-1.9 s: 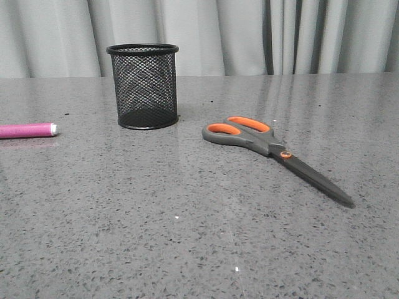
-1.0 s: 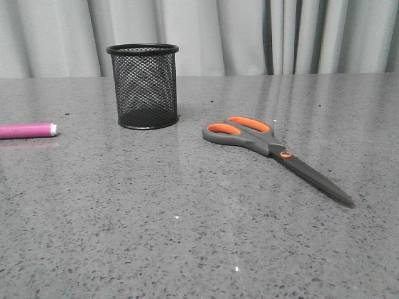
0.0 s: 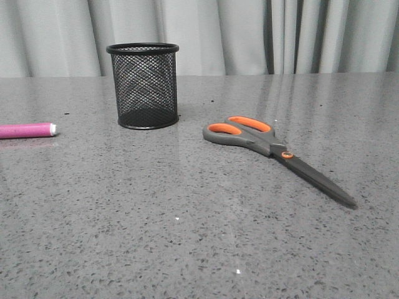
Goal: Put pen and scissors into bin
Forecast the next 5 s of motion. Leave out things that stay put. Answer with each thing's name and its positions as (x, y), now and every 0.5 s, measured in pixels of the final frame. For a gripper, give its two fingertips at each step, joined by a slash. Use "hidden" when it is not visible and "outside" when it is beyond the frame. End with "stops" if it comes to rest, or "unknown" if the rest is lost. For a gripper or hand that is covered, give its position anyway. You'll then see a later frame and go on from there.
pink pen: (27, 131) (27, 131) (27, 131) (27, 131) (27, 131) (27, 131) (28, 127) (29, 123) (30, 119) stops
robot's left gripper: outside outside outside outside (15, 100)/(4, 117) (44, 117)/(33, 130) (43, 147)/(30, 159) (45, 142)/(34, 154) (45, 116)/(33, 132) (35, 127)/(27, 140) (51, 139)/(51, 142)

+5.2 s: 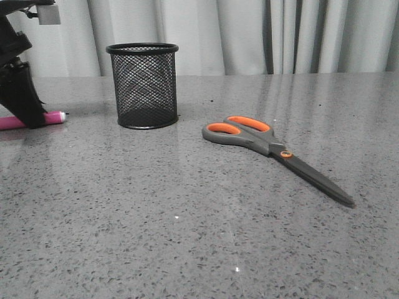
pink pen: (32, 121) (41, 12) hidden (141, 18) (143, 53) (144, 75) stops
robot's left gripper: (57, 136)/(57, 139) outside outside outside (176, 15)/(188, 6) outside outside stops
robot's right gripper: outside outside outside outside outside outside outside (264, 70)/(288, 61) (245, 128)/(281, 118) (240, 137)/(277, 125) (238, 150)/(274, 139)

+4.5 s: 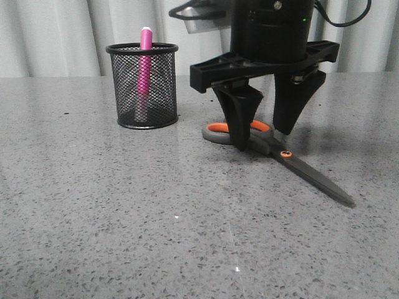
grey and orange scissors: (269, 148) (266, 148) (262, 148) (259, 147) (269, 19) hidden (126, 23) (120, 33) (121, 42) (128, 50) (132, 53)
robot's right gripper: (240, 137)/(277, 125) (238, 150)/(275, 139) (242, 158)/(263, 153) (242, 144)/(261, 139) outside outside outside outside (100, 2)/(118, 3) (114, 20)/(131, 20) (117, 23)/(134, 23)

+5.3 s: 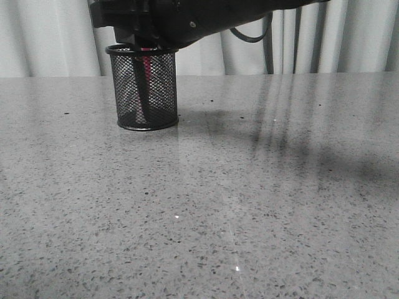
grey and orange scissors: (133, 54) (132, 53) (131, 53) (129, 51) stops
robot's right gripper: (119, 26)/(136, 26) (119, 26)/(137, 26) (118, 29)/(140, 29) (117, 30)/(140, 29) (109, 24)/(144, 24) outside outside outside stops

